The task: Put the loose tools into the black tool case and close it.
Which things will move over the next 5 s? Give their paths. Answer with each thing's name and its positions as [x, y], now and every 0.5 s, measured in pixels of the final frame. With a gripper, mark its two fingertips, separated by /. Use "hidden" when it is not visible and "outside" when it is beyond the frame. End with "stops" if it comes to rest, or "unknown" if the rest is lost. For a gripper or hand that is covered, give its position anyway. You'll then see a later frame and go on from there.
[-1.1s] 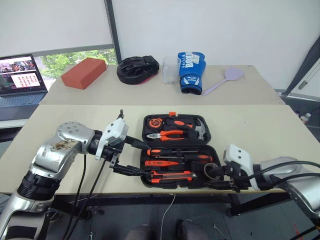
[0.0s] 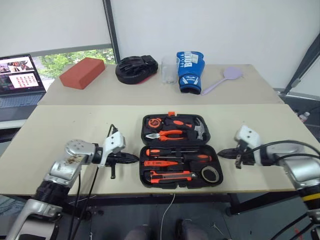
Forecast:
black tool case: [178, 152] [178, 155] [178, 157] [178, 157] [176, 153] [173, 135] [171, 142] [170, 149] [177, 151] stops
black tape roll: [210, 175] [210, 179] [211, 182] [210, 181] [207, 176] [202, 162] hidden hidden hidden hidden hidden
left gripper: [139, 160]/[139, 158] [138, 164]/[138, 162] [141, 155]/[141, 153] [146, 134]/[146, 132] [145, 135]/[145, 132] [141, 123]/[140, 121] [126, 131]/[123, 127] [111, 140]/[106, 134] [149, 118]/[149, 116] [150, 142]/[150, 140] [161, 141]/[161, 140]
right gripper: [218, 155]/[218, 153] [216, 160]/[216, 158] [211, 151]/[211, 149] [202, 132]/[202, 130] [203, 134]/[203, 132] [199, 121]/[200, 119] [212, 149]/[214, 142] [225, 178]/[227, 166] [198, 179]/[199, 178] [205, 152]/[205, 151] [201, 158]/[202, 156]

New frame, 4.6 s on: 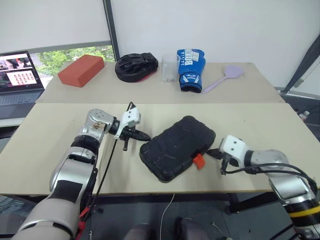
black tool case: [178, 148] [177, 148] [177, 148] [177, 149] [178, 149] [178, 149] [177, 147] [176, 146] [174, 146] [171, 146] [170, 145]
left gripper: [151, 140]/[151, 139] [164, 142]/[163, 140] [176, 144]/[176, 142] [179, 146]/[179, 144] [180, 146]/[180, 145] [181, 147]/[181, 145] [182, 150]/[182, 148] [180, 147]/[180, 145] [177, 140]/[176, 138] [172, 136]/[172, 134] [171, 136]/[170, 134]
right gripper: [206, 152]/[206, 151] [200, 159]/[201, 157] [195, 166]/[195, 164] [195, 162]/[195, 160] [201, 160]/[202, 158] [201, 165]/[201, 163] [192, 157]/[193, 155] [196, 157]/[197, 156] [198, 160]/[198, 159] [193, 158]/[193, 156] [188, 153]/[189, 152]

